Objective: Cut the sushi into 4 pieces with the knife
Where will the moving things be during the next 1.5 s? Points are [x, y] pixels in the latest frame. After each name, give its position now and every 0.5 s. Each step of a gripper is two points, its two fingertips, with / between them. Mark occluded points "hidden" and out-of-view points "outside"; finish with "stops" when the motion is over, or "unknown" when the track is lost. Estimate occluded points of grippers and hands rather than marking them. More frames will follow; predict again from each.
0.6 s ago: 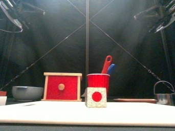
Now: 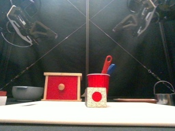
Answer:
robot's left gripper: [51, 34]/[51, 34] [55, 39]/[55, 39] stops
robot's right gripper: [116, 29]/[116, 29] [107, 41]/[105, 46] [106, 57]/[103, 57] [106, 65]/[102, 64]

